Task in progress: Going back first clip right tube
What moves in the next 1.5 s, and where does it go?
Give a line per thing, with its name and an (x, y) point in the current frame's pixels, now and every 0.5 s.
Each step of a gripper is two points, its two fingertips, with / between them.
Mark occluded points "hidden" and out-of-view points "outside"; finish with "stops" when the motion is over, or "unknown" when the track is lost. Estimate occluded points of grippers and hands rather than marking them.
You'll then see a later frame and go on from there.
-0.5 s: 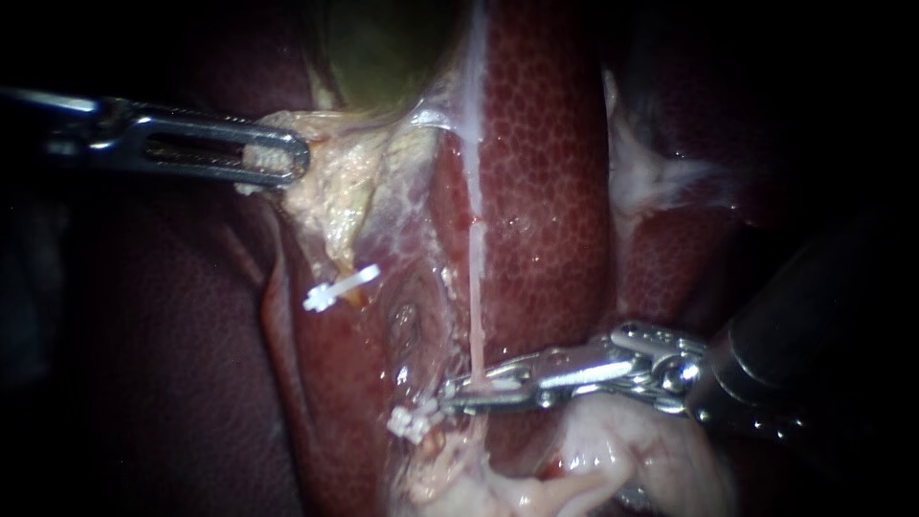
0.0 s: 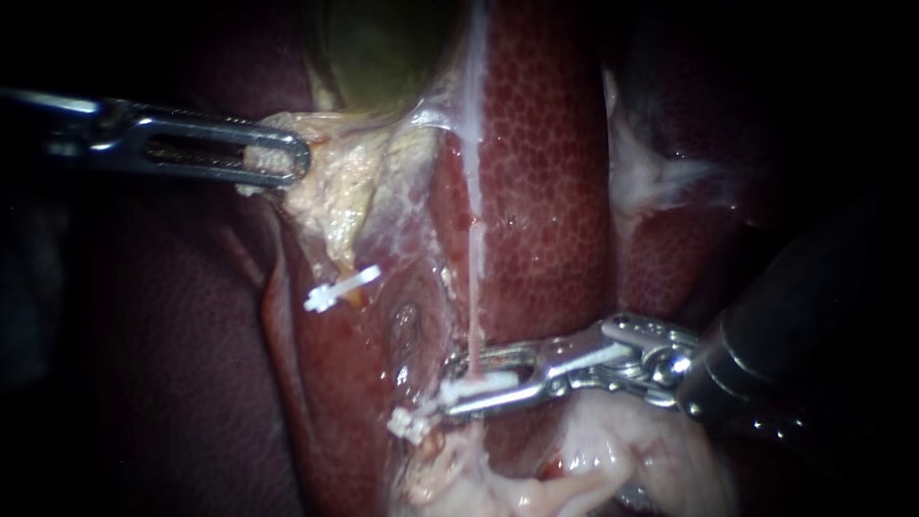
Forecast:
gallbladder neck tissue with white clip: (333, 194) (335, 194) (342, 199) (370, 217)
left gripper: (307, 154)/(303, 165) (309, 155)/(305, 167) (319, 162)/(315, 173) (357, 187)/(353, 198)
right gripper: (449, 365)/(437, 415) (488, 321)/(482, 391) (521, 279)/(524, 359) (540, 260)/(548, 346)

